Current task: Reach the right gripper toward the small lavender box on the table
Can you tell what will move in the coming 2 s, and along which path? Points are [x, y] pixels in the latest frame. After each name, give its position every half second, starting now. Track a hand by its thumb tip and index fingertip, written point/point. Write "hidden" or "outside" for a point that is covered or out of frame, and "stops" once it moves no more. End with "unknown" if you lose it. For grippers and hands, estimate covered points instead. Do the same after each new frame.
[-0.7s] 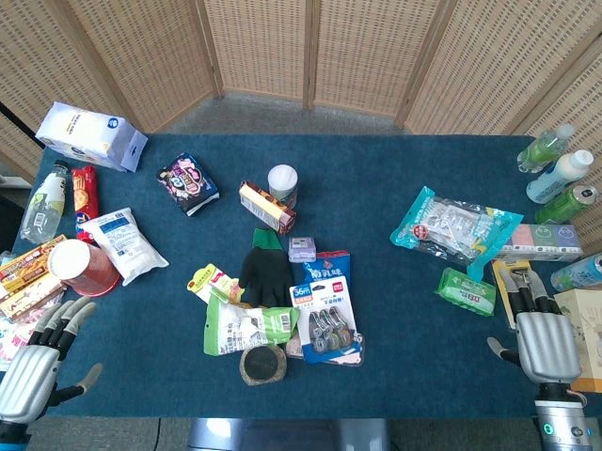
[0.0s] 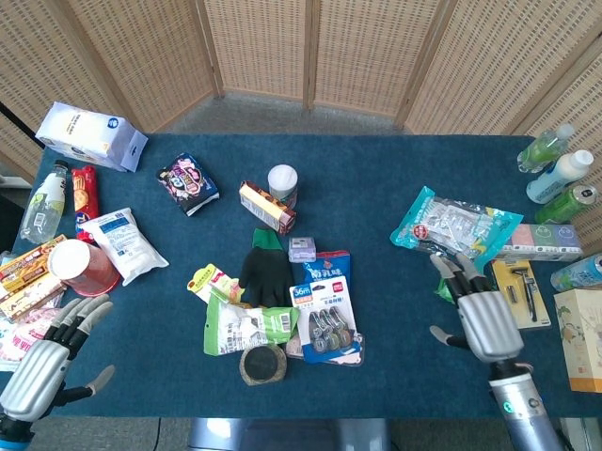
small lavender box: [302, 249] [302, 249] [302, 249] [300, 250] [314, 238]
left hand: [113, 367]/[112, 303] [116, 379]/[119, 314] [105, 378]/[105, 313] [92, 378]/[91, 312] [86, 378]/[83, 313]
right hand: [432, 328]/[433, 256] [346, 295]/[337, 224] [300, 273]/[287, 210] [296, 264]/[293, 227] [306, 247]/[315, 228]

